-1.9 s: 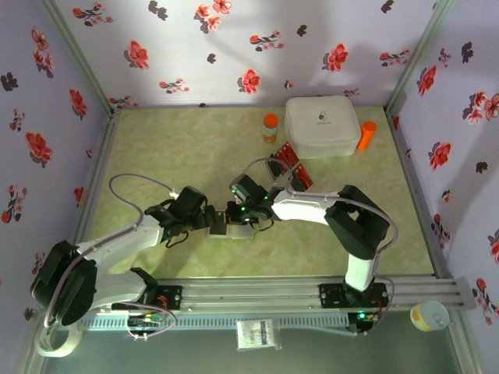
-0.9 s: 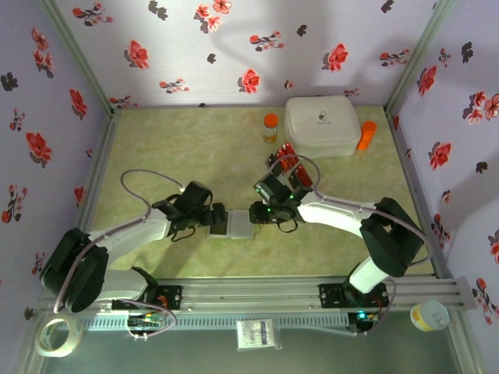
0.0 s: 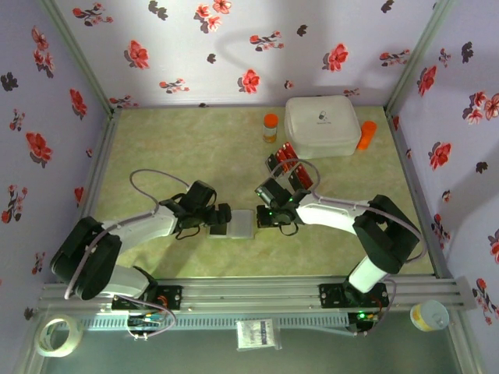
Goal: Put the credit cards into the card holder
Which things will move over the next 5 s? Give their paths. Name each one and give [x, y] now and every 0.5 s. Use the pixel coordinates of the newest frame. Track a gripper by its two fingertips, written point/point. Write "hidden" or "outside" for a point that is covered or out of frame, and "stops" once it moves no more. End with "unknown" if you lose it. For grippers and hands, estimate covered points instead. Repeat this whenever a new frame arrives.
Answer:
robot's left gripper: [200, 218]/[226, 214] [205, 217]/[230, 213] [210, 212]/[234, 208] [204, 216]/[230, 213] [204, 217]/[229, 213] [203, 214]/[228, 210] [204, 213]/[229, 209] [207, 214]/[232, 210] [210, 212]/[234, 206] stops
robot's right gripper: [263, 220]/[264, 220] [262, 220]/[263, 220] [262, 220]/[263, 220] [262, 220]/[263, 220] [258, 217]/[262, 217] [248, 221]/[249, 221] [248, 225]/[249, 225] [248, 225]/[248, 225] [248, 224]/[250, 224] [252, 214]/[262, 213] [259, 219]/[260, 219]

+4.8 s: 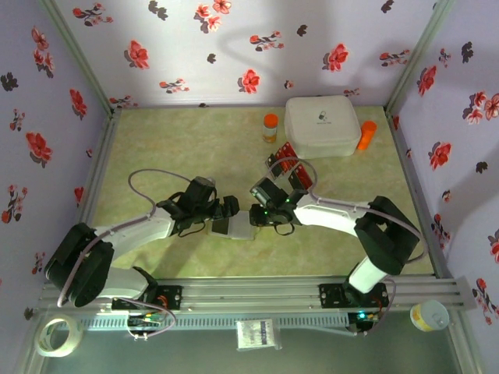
olive green card holder: [232, 224] [235, 224] [238, 224] [241, 224] stops
robot's left gripper: [211, 212]/[235, 206] [217, 210]/[240, 205] [239, 207]/[262, 203] [244, 214]/[266, 209] [242, 218]/[265, 212] [230, 200]/[251, 190] [198, 199]/[219, 187] [197, 215]/[221, 208] [207, 217]/[233, 217] [208, 221]/[234, 221] [207, 221]/[233, 222]
robot's right gripper: [254, 218]/[262, 218] [261, 218]/[262, 218] [262, 216]/[263, 216] [271, 211]/[278, 213] [274, 212]/[282, 214] [254, 209]/[260, 209] [237, 211]/[240, 211] [248, 221]/[248, 221] [248, 221]/[248, 221] [250, 217]/[250, 217] [251, 214]/[251, 215]

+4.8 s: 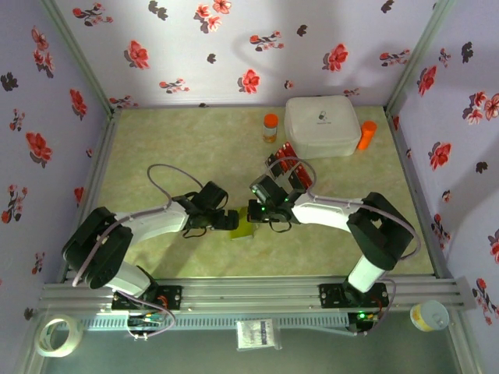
robot's right gripper: [251, 214]/[252, 214] [250, 218]/[251, 218] [250, 217]/[251, 217] [257, 210]/[257, 210] [255, 215]/[262, 215] [256, 218]/[259, 218] [256, 217]/[257, 217] [249, 217]/[250, 217] [248, 218]/[248, 219] stops

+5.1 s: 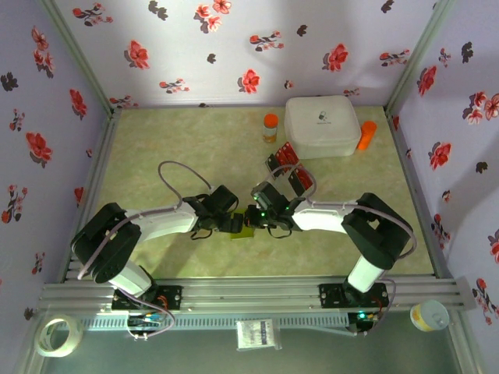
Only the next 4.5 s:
robot's left gripper: [210, 221]/[236, 223] [204, 218]/[231, 219] [205, 221]/[231, 221] [205, 221]/[231, 221] [205, 221]/[231, 221] [202, 219]/[228, 219] [167, 181]/[195, 176] [121, 171]/[151, 164] [130, 180]/[158, 175] [134, 173]/[161, 170]
robot's right gripper: [247, 220]/[247, 221] [247, 221]/[247, 221] [247, 222]/[247, 222] [245, 223]/[245, 223] [244, 224]/[246, 223] [242, 216]/[256, 216] [313, 177]/[340, 187] [360, 168]/[385, 184] [352, 172]/[378, 183] [345, 172]/[371, 180]

